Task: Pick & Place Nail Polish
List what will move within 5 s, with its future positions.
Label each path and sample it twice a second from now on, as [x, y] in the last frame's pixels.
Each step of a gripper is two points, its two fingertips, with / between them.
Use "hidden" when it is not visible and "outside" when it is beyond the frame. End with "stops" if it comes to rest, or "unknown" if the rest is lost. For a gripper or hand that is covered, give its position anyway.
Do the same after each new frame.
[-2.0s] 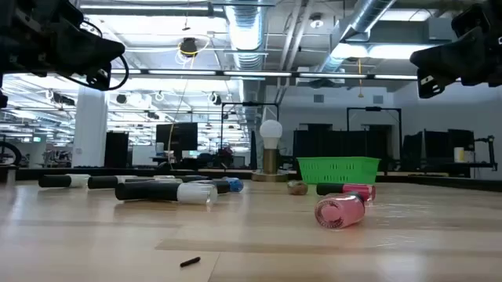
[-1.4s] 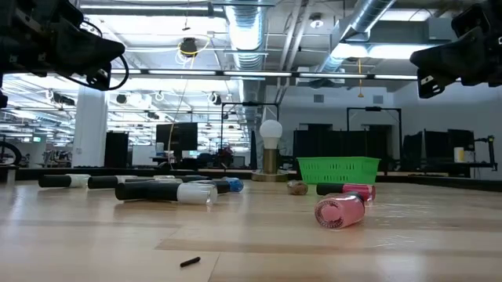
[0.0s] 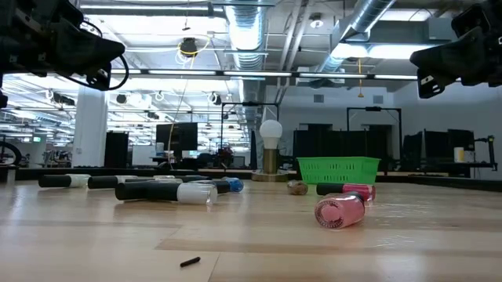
pale yellow nail polish bottle with black cap: [64, 181] [64, 181] [64, 181] [64, 181] [64, 181] [64, 181] [64, 181] [64, 181] [71, 172] [107, 127] [175, 85]
robot's left gripper: [125, 52]/[124, 52] [125, 49]/[124, 48] [126, 19]/[126, 18] [146, 12]/[146, 11] [70, 118]/[75, 116] [36, 153]/[58, 150] [36, 175]/[57, 173] [32, 191]/[52, 194] [40, 191]/[44, 192] [80, 149]/[84, 147] [181, 79]/[184, 74]
robot's right gripper: [410, 59]/[410, 59] [410, 59]/[410, 59] [410, 59]/[410, 59] [408, 60]/[408, 60] [408, 60]/[408, 60] [408, 60]/[408, 60] [408, 60]/[408, 60] [408, 60]/[408, 60] [408, 60]/[408, 60] [409, 57]/[409, 57] [408, 32]/[408, 32]

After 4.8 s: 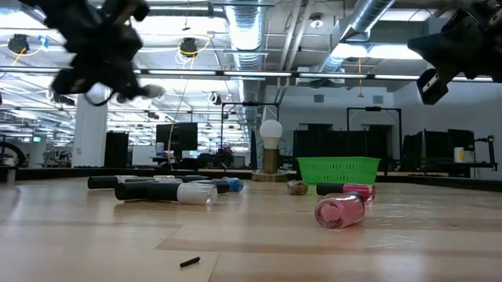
pale yellow nail polish bottle with black cap: [144, 92] [221, 75] [278, 75] [302, 89] [310, 107] [307, 121] [315, 107] [323, 75] [330, 51] stops
robot's left gripper: [139, 97]/[143, 93] [226, 78]/[228, 73] [286, 78]/[288, 74] [304, 98]/[307, 96] [306, 118]/[309, 117] [303, 130]/[306, 130] [316, 118]/[319, 117] [329, 73]/[331, 70] [329, 61]/[331, 58] stops
robot's right gripper: [407, 46]/[407, 46] [408, 28]/[408, 28] [408, 29]/[408, 29] [405, 35]/[405, 35] [405, 38]/[405, 38] [405, 39]/[405, 39] [397, 40]/[397, 40] [371, 53]/[370, 57] [339, 19]/[341, 36] [327, 33]/[331, 52] [329, 39]/[330, 45]

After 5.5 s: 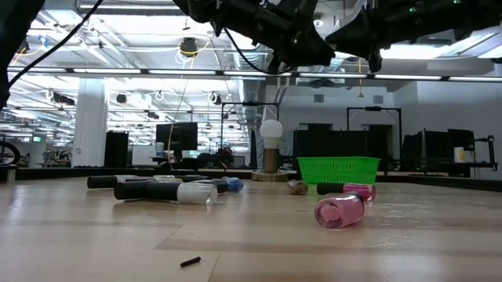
pale yellow nail polish bottle with black cap: [330, 49] [339, 99] [345, 139] [346, 155] hidden hidden hidden hidden hidden hidden hidden
off-white nail polish bottle with black cap: [113, 182] [113, 182] [113, 182] [113, 182] [113, 182] [113, 182] [113, 182] [113, 182] [113, 182] [127, 164] [199, 61]
robot's left gripper: [328, 60]/[333, 54] [288, 60]/[300, 48] [218, 50]/[228, 40] [191, 70]/[200, 59] [191, 97]/[200, 77] [128, 125]/[136, 118] [105, 159]/[119, 153] [96, 184]/[107, 185] [94, 192]/[99, 193] [116, 165]/[118, 164] [204, 67]/[205, 63]
robot's right gripper: [325, 44]/[326, 48] [334, 81]/[336, 84] [337, 144]/[339, 144] [332, 166]/[334, 166] [328, 139]/[337, 141] [337, 91]/[345, 97] [335, 97]/[343, 102] [334, 100]/[343, 105] [335, 100]/[342, 105] [325, 90]/[331, 95] [296, 25]/[297, 38]

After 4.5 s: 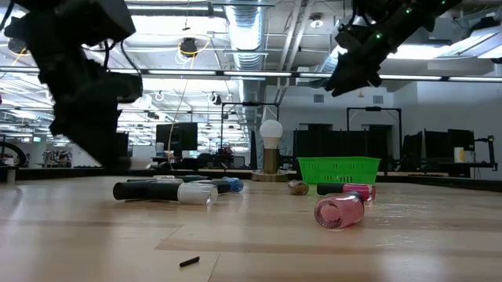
off-white nail polish bottle with black cap: [127, 164] [199, 61] hidden hidden hidden hidden hidden [318, 79] [325, 119] [333, 159] hidden
robot's left gripper: [116, 165]/[118, 164] [204, 67]/[205, 63] [222, 9]/[222, 3] outside outside outside outside outside outside outside [187, 105]/[188, 95]
robot's right gripper: [325, 90]/[331, 95] [296, 25]/[297, 38] outside/[291, 4] outside outside outside outside [319, 86]/[320, 88] [329, 155]/[330, 156] [331, 165]/[333, 164] [326, 124]/[331, 125]

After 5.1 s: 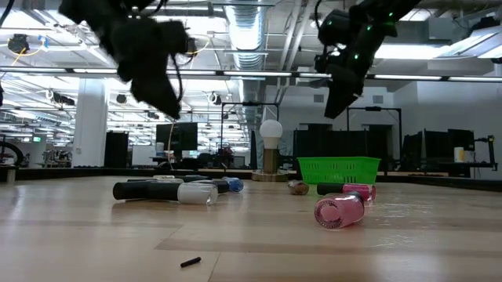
white nail polish bottle with black cap: [157, 179] [159, 180] [161, 181] [164, 181] [177, 153] [214, 40] hidden hidden hidden hidden hidden
robot's left gripper: [178, 121]/[180, 113] [168, 152]/[172, 149] [170, 159]/[173, 158] [164, 191]/[167, 193] [168, 176]/[171, 175] [213, 43]/[214, 32] outside outside stops
robot's right gripper: [326, 117]/[332, 119] [326, 112]/[332, 114] [325, 113]/[330, 115] [324, 112]/[330, 115] [315, 103]/[319, 110] [269, 23]/[265, 38] outside outside outside outside outside

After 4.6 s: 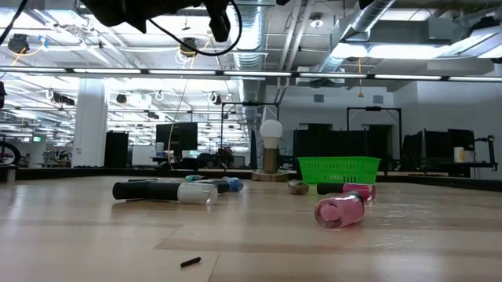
teal nail polish bottle with black cap: [198, 179] [198, 179] [198, 179] [198, 179] [198, 179] [198, 179] [198, 179] [190, 179] [184, 175] [197, 115] [224, 33]
robot's left gripper: outside outside [259, 14]/outside [258, 18]/outside [258, 20]/outside [222, 102]/[218, 87] [218, 140]/[211, 136] [206, 187]/[196, 188] [199, 192]/[196, 193] [216, 136]/[216, 135] outside
robot's right gripper: outside outside [306, 37]/[307, 39] [327, 133]/[328, 133] [327, 161]/[328, 161] [319, 121]/[324, 123] [318, 91]/[322, 96] [318, 90]/[322, 96] [317, 88]/[321, 95] [302, 72]/[305, 82] [266, 10]/[268, 26]

